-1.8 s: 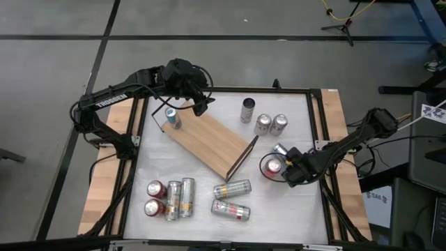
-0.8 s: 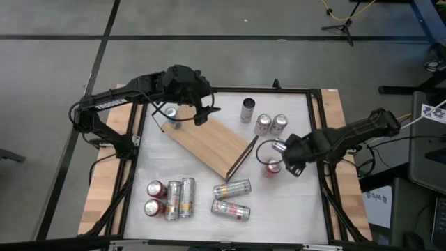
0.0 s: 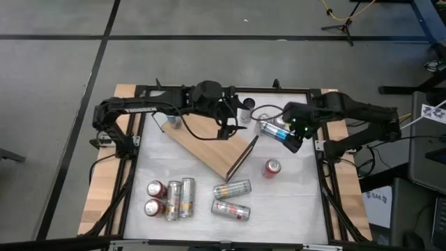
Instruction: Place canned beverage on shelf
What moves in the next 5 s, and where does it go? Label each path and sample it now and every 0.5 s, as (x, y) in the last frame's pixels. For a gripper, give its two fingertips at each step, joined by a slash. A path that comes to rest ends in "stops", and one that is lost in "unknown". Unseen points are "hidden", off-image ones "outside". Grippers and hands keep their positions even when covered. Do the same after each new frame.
blue and silver can: (275, 132) (261, 127) (255, 130) (251, 132) (249, 134) (249, 135) (249, 134) (247, 130) (244, 125) (246, 122) (249, 118)
robot's left gripper: (249, 110)/(247, 127) (256, 114)/(253, 130) (256, 117)/(253, 133) (251, 123)/(247, 138) (250, 124)/(246, 139) (249, 129)/(246, 139) (249, 128)/(246, 139) (248, 127)/(246, 138) (238, 118)/(238, 129) (243, 106)/(247, 116) (250, 107)/(254, 117)
robot's right gripper: (287, 144)/(294, 137) (272, 140)/(277, 134) (264, 142)/(270, 137) (262, 144)/(267, 140) (257, 143)/(262, 140) (257, 142)/(262, 140) (256, 140)/(262, 138) (254, 140)/(263, 136) (254, 114)/(261, 104) (270, 107)/(274, 91) (280, 110)/(281, 94)

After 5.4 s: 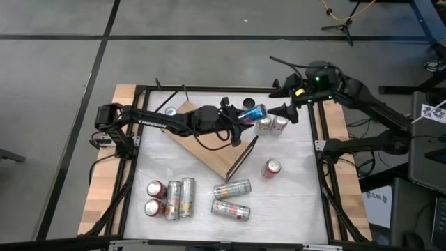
blue and silver can: (251, 115) (251, 115) (251, 115) (250, 114) (249, 114) (249, 115) (245, 118) (238, 124) (232, 133) (234, 136) (238, 137)
robot's left gripper: (249, 112)/(253, 123) (249, 112)/(253, 123) (249, 112)/(253, 123) (249, 111)/(252, 121) (248, 110)/(252, 122) (249, 111)/(253, 124) (241, 109)/(246, 127) (220, 107)/(224, 125) (216, 109)/(220, 128) stops
robot's right gripper: (267, 111)/(269, 97) (263, 117)/(261, 103) (257, 120)/(256, 107) (256, 118)/(255, 109) (253, 118)/(254, 109) (253, 118)/(254, 109) (253, 119)/(253, 110) (242, 123)/(243, 115) (234, 134)/(235, 126) (235, 141)/(236, 131) (238, 140)/(240, 130)

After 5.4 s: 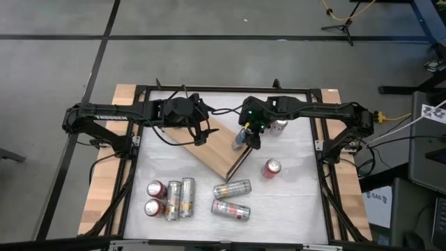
robot's left gripper: (215, 110)/(219, 129) (215, 110)/(219, 129) (215, 110)/(219, 129) (215, 110)/(219, 129) (215, 110)/(219, 129) (215, 110)/(219, 129) (216, 110)/(219, 128) (234, 115)/(236, 133) (248, 120)/(251, 137) (244, 124)/(247, 141) (240, 127)/(243, 143)
robot's right gripper: (243, 141)/(245, 132) (242, 141)/(244, 132) (242, 141)/(244, 132) (242, 141)/(244, 132) (242, 141)/(244, 132) (242, 142)/(244, 131) (242, 143)/(244, 129) (251, 132)/(254, 117) (258, 129)/(261, 113) stops

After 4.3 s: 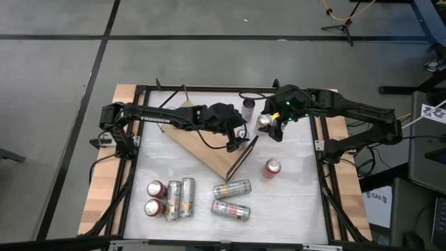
blue and silver can: (242, 139) (242, 139) (241, 139) (241, 139) (241, 139) (230, 124) (212, 112) (191, 103) (185, 103) stops
robot's left gripper: (246, 123)/(249, 139) (242, 126)/(244, 142) (240, 127)/(243, 143) (243, 127)/(246, 143) (244, 130)/(246, 141) (236, 119)/(237, 128) (211, 98)/(213, 107) (191, 95)/(194, 103) (185, 96)/(189, 103) stops

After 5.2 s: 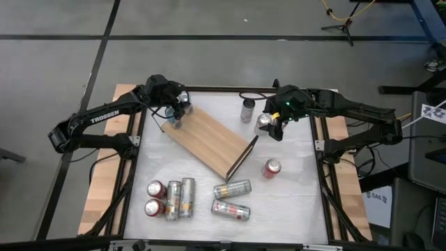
robot's right gripper: (259, 128)/(263, 112) (259, 128)/(263, 112) (259, 128)/(263, 112) (256, 126)/(260, 110) (249, 125)/(253, 109) (235, 126)/(239, 111) (214, 121)/(218, 105) (214, 124)/(218, 109) stops

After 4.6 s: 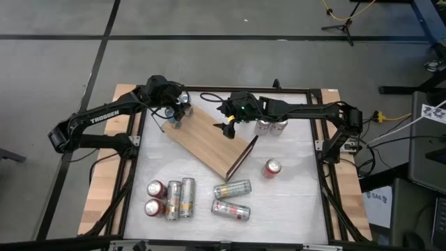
robot's left gripper: (185, 96)/(190, 105) (184, 95)/(191, 106) (185, 90)/(192, 101) (190, 85)/(196, 96) (202, 93)/(206, 107) (208, 122)/(210, 134) (198, 130)/(202, 143) (165, 156)/(175, 164) (153, 167)/(166, 173) (154, 172)/(168, 178) (157, 173)/(171, 180)
robot's right gripper: (214, 124)/(217, 109) (214, 124)/(217, 109) (214, 124)/(218, 108) (226, 110)/(232, 93) (240, 102)/(247, 85) (244, 105)/(250, 88) (243, 108)/(249, 91) stops

